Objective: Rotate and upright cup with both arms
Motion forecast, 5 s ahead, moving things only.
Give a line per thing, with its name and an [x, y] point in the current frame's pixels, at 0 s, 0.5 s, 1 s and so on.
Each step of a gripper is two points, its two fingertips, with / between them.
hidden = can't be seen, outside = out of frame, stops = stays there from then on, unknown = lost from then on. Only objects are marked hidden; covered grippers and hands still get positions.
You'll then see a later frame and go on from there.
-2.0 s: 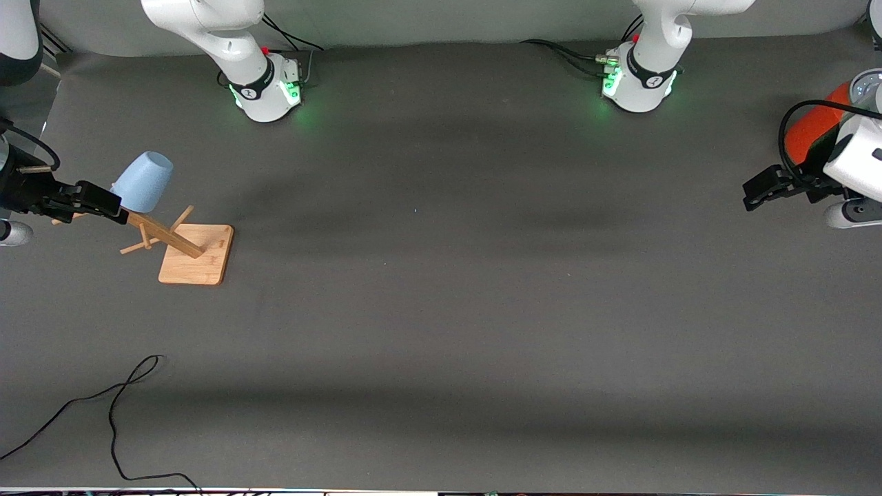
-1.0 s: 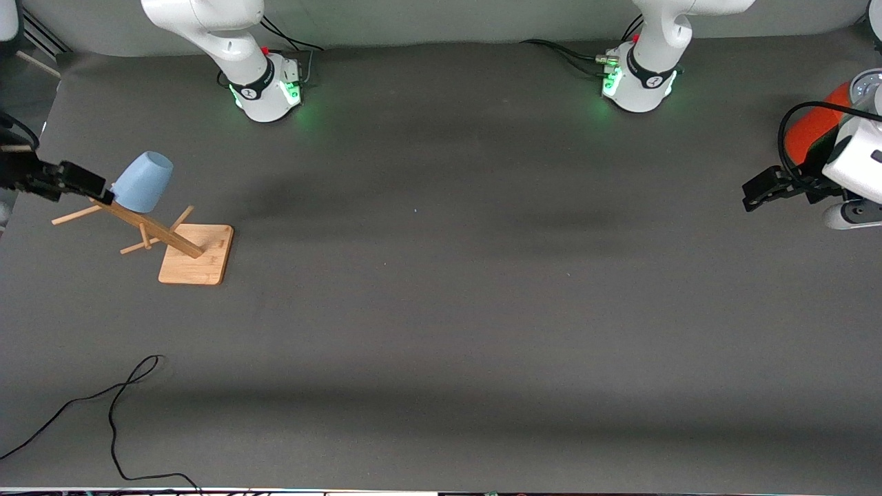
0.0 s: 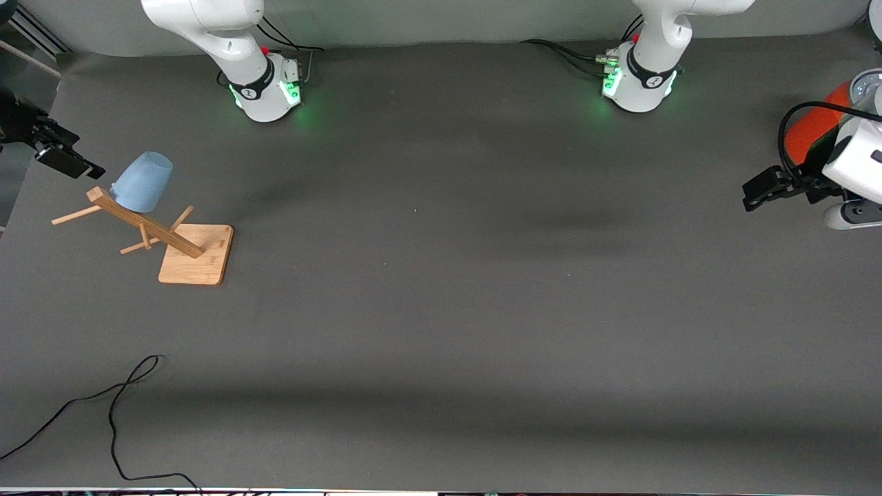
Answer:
light blue cup: [142, 182] [142, 182] [142, 182] [148, 172] [163, 148] [177, 125] [285, 109] [397, 141] [461, 191] [481, 223] [483, 228]
robot's right gripper: [77, 143]/[100, 174] [112, 163]/[133, 192] [132, 172]/[152, 201] [139, 177]/[155, 200] [134, 165]/[151, 188] [157, 120]/[173, 147] [274, 91]/[285, 121] [399, 130]/[405, 164] [460, 183]/[462, 212] [475, 214]/[474, 240] [478, 216]/[478, 245]

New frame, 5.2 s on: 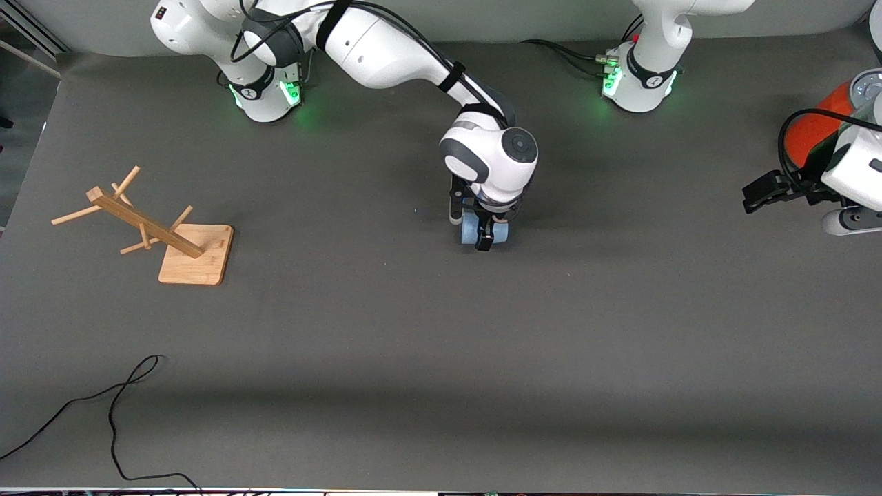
robot's left gripper: [749, 208]/[807, 201] [748, 209]/[806, 201] [748, 209]/[806, 202] [748, 210]/[806, 202] [749, 210]/[807, 202] [749, 210]/[807, 203] [748, 210]/[807, 203] [743, 210]/[802, 204] [662, 203]/[719, 199] [513, 176]/[560, 173] [452, 189]/[488, 183]
robot's right gripper: [479, 215]/[478, 246] [484, 212]/[484, 244] [431, 174]/[439, 215] [246, 191]/[276, 234] [112, 216]/[154, 244] [64, 229]/[114, 236] [57, 237]/[110, 237] [54, 237]/[108, 235] [56, 237]/[111, 234] [57, 234]/[111, 231] [63, 217]/[116, 214]

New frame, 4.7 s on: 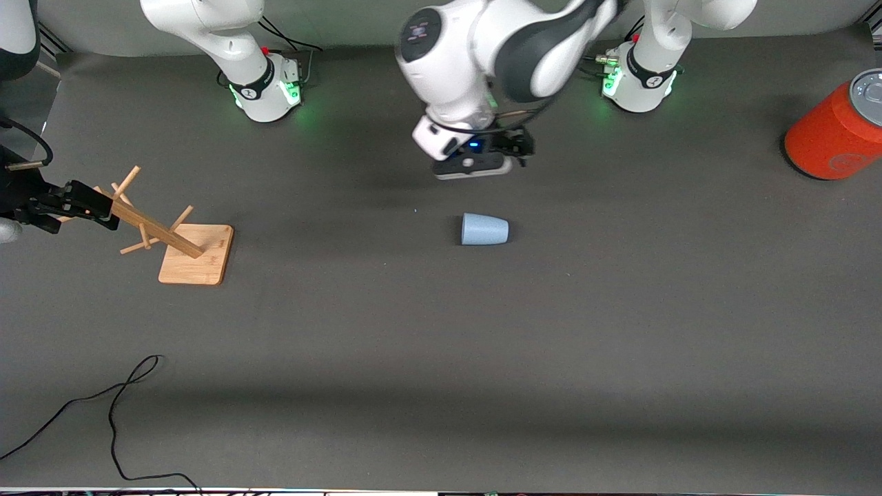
light blue cup: [484, 230] [484, 230] [484, 230] [484, 230] [485, 230] [492, 231] [491, 238] [475, 256] [469, 274] stops
robot's left gripper: [477, 168]/[520, 163] [452, 203]/[484, 198] [451, 221]/[482, 217] [459, 234]/[487, 232] [470, 237]/[486, 237] [486, 237]/[489, 238] [506, 240]/[509, 240] [484, 258]/[488, 258] [483, 280]/[486, 279] [481, 283]/[485, 282] [467, 286]/[498, 278]
robot's right gripper: [61, 228]/[114, 225] [63, 210]/[116, 208] stops

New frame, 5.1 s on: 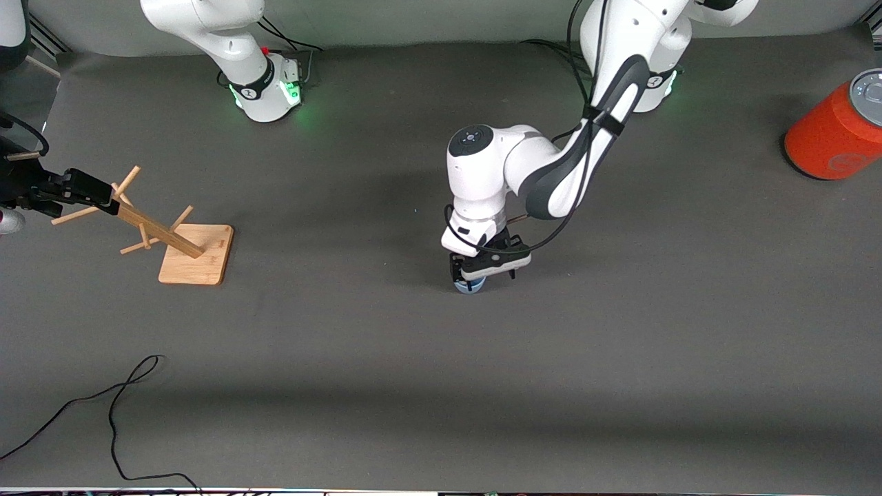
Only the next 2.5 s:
robot's left gripper: [470, 287]/[508, 276] [539, 296]/[587, 287] [670, 291]/[725, 280] [746, 256]/[806, 244] [775, 234]/[839, 227] [781, 229]/[848, 222]

